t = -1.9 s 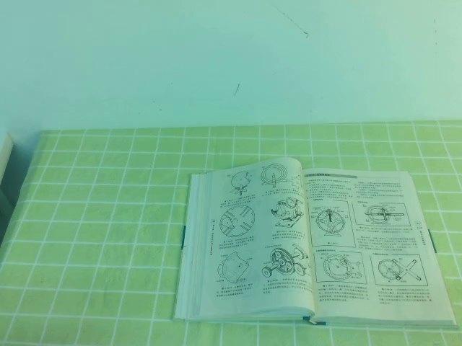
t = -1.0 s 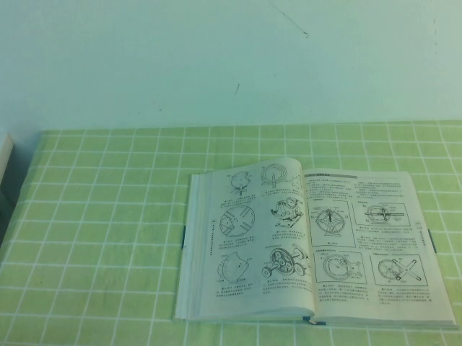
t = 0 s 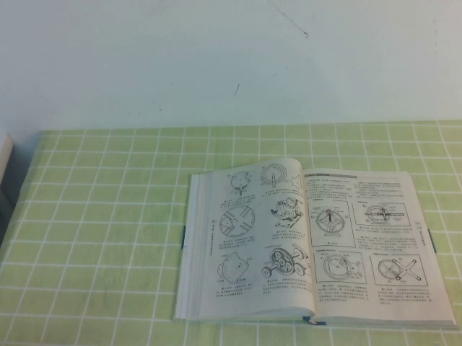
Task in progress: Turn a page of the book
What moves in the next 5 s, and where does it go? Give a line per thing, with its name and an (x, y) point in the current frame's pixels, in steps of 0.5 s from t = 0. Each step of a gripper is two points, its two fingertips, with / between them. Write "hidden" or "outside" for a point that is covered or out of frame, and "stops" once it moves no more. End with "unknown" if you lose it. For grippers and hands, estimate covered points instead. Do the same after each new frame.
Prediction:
robot's left gripper: outside outside outside outside outside outside outside outside outside (55, 184)/(55, 184) (172, 166)/(172, 166)

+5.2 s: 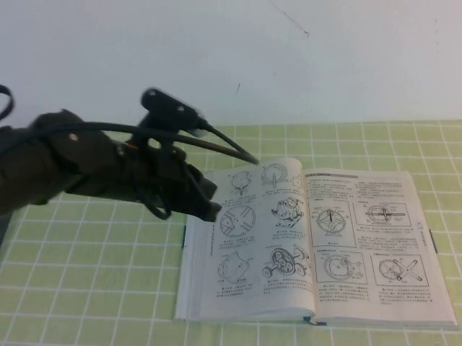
printed book page: (371, 245) (369, 245) (367, 245) (365, 245) (363, 244) (361, 242) (359, 240) (362, 244) (362, 243) (360, 241) (354, 236)
robot's left gripper: (222, 192)/(222, 192) (288, 195)/(288, 195) (273, 229)/(273, 229) (268, 229)/(268, 229) stops
robot's right gripper: outside (425, 231)/(447, 231) (409, 237)/(430, 239) (399, 226)/(419, 229) (401, 237)/(420, 241) (393, 233)/(412, 238) (387, 228)/(405, 235) (392, 230)/(407, 235) (419, 231)/(437, 236) (396, 231)/(417, 240) (384, 226)/(402, 236)

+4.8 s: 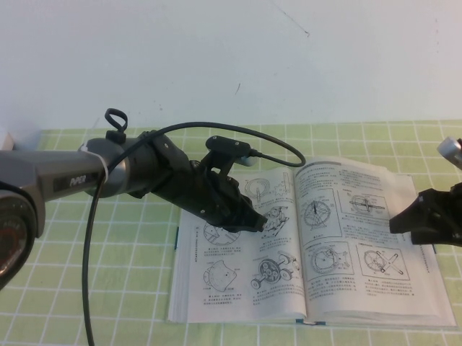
printed book page: (356, 237) (352, 234) (349, 231) (348, 226) (354, 224) (361, 224) (363, 229) (364, 244) stops
robot's right gripper: (389, 227)/(408, 237) (383, 224)/(400, 235) (379, 220)/(395, 231) (373, 213)/(388, 226) (370, 209)/(384, 221) (369, 203)/(381, 215) (390, 215)/(406, 221) (412, 230)/(432, 234) (398, 230)/(417, 237) (389, 222)/(406, 230) (405, 236)/(419, 240)

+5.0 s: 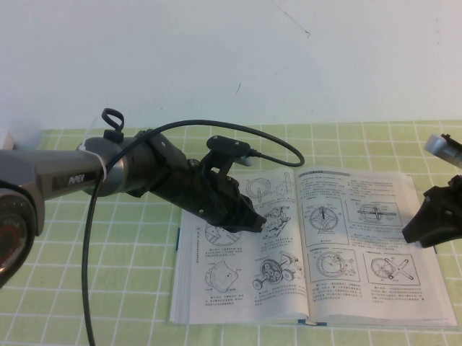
printed book page: (364, 244) (364, 244) (361, 244) (362, 244) (362, 244) (360, 242) (358, 240) (355, 234) (352, 229) (350, 223) (347, 216)
robot's left gripper: (271, 233)/(271, 233) (271, 233)/(271, 233) (271, 233)/(271, 233) (271, 233)/(271, 233) (271, 233)/(271, 233) (272, 233)/(272, 233) (273, 232)/(273, 232) (272, 232)/(272, 232) (272, 232)/(272, 232) (272, 232)/(272, 232) (271, 202)/(271, 202)
robot's right gripper: (405, 236)/(419, 240) (412, 243)/(424, 246) (408, 239)/(421, 243) (385, 227)/(395, 233) (425, 246)/(430, 247) (415, 249)/(433, 253) (397, 238)/(415, 245) (391, 231)/(408, 239) (384, 224)/(397, 233) (380, 215)/(392, 224) (373, 206)/(382, 215)

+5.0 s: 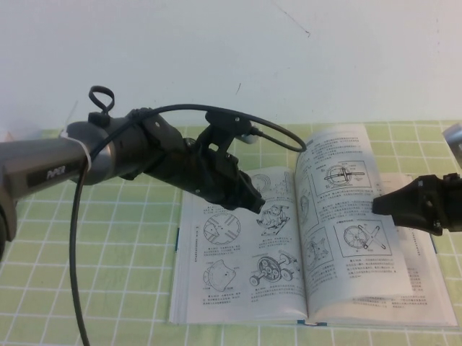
open hardcover book: (308, 249) (308, 249) (308, 249) (308, 249) (308, 249) (308, 249) (308, 249) (308, 249) (301, 247) (297, 245) (296, 244)
printed book page: (347, 216) (338, 211) (326, 207) (320, 205) (320, 205) (323, 205) (336, 221) (336, 221) (303, 209) (264, 216) (236, 236)
robot's left gripper: (271, 202)/(271, 202) (285, 181)/(285, 181) (404, 222)/(404, 222) (427, 307)/(427, 307) (408, 314)/(408, 314) (387, 311)/(387, 311) (387, 311)/(387, 311) (387, 311)/(387, 311) (368, 294)/(368, 294) (318, 244)/(318, 244) (294, 255)/(294, 255)
robot's right gripper: (373, 206)/(382, 215) (366, 200)/(373, 209) (338, 197)/(346, 204) (339, 197)/(346, 204) (339, 198)/(347, 204) (342, 205)/(350, 209) (365, 203)/(373, 208) (380, 215)/(385, 216) (373, 231)/(373, 231) (372, 231)/(372, 231) (375, 227)/(375, 227)

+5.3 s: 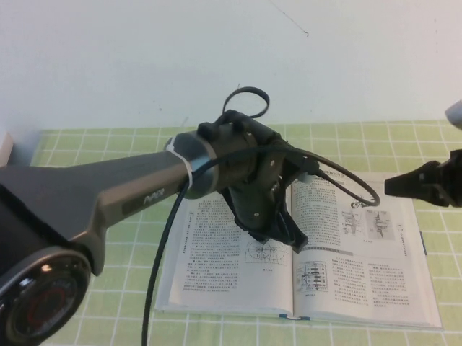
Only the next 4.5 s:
robot's left gripper: (276, 241)/(276, 241) (287, 202)/(287, 202) (171, 184)/(171, 184) outside outside outside (9, 344)/(9, 344) stops
robot's right gripper: (387, 188)/(387, 188) (454, 110)/(454, 110) outside outside outside outside outside outside outside outside

